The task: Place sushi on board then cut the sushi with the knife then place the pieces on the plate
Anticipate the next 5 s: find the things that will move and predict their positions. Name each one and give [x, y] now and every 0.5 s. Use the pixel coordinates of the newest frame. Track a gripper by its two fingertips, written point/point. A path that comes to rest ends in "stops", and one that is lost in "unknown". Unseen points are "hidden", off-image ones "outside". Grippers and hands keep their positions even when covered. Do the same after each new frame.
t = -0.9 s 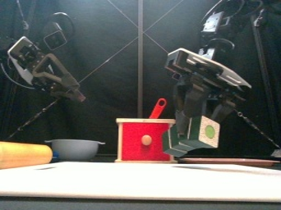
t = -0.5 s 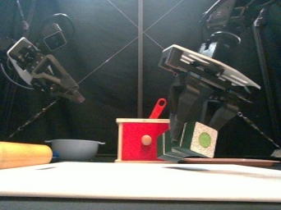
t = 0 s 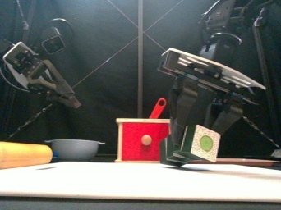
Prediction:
green toy sushi roll: [190, 145] [189, 152] [188, 156] stops
robot's left gripper: [71, 105]/[62, 95] [68, 110]/[58, 101] [70, 99]/[61, 88] [71, 93]/[64, 81] [72, 94]/[65, 82] [72, 95]/[67, 84] [72, 97]/[68, 85] [69, 99]/[65, 88] [69, 101]/[65, 90] [67, 102]/[63, 92] [67, 103]/[63, 92]
robot's right gripper: [167, 130]/[198, 142] [154, 127]/[193, 143] [167, 113]/[199, 126] [172, 98]/[192, 114] [177, 84]/[188, 101] [175, 74]/[180, 93] [165, 77]/[168, 93] [161, 86]/[164, 100] [158, 90]/[158, 101] [154, 94]/[153, 103] [153, 99]/[151, 108]

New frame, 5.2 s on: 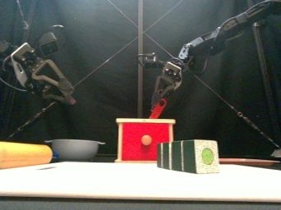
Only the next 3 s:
robot's right gripper: [152, 102]/[151, 110] [154, 97]/[154, 106] [153, 102]/[152, 110] [153, 104]/[153, 111] [152, 106]/[152, 113] [152, 109]/[152, 115] [155, 110]/[154, 114]

